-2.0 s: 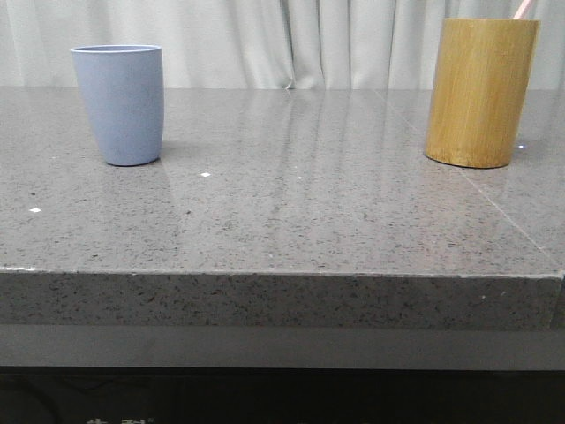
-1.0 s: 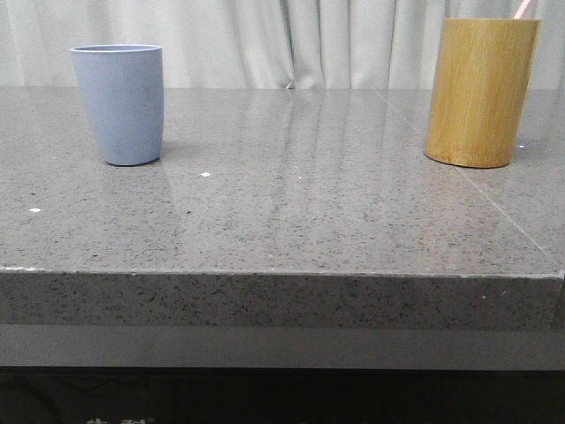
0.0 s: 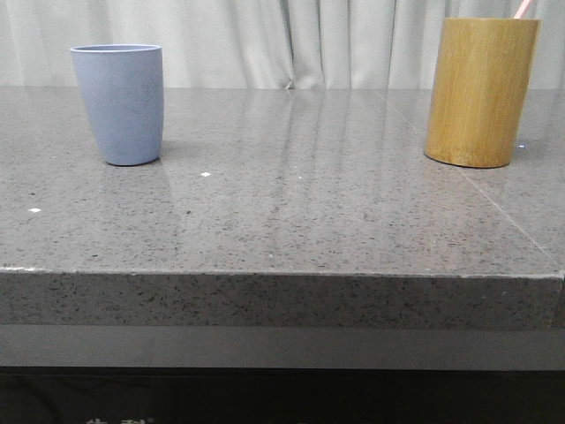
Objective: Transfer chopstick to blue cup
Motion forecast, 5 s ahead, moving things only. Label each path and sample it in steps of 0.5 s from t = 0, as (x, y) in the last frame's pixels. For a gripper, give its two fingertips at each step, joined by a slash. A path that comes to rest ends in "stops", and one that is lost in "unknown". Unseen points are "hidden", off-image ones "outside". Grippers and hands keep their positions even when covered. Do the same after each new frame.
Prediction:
blue cup: (122, 104) (122, 104) (122, 104) (122, 104) (122, 104) (123, 103) (178, 75) (258, 70) (275, 84) (292, 97) (303, 106)
black gripper: outside outside outside outside (52, 46)/(115, 47) (73, 66)/(100, 64) (131, 40)/(150, 38) (212, 34)/(232, 31) (232, 34)/(258, 32) (251, 34)/(284, 33) outside

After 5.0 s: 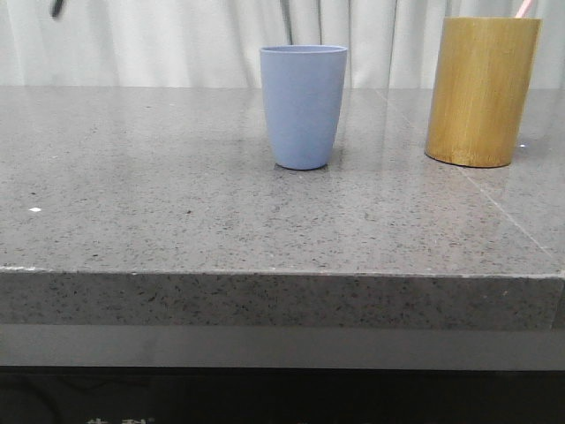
pink chopstick: (505, 42) (505, 42) (505, 42) (505, 42) (507, 39) (516, 26) hidden hidden (309, 21) (335, 39) (333, 43)

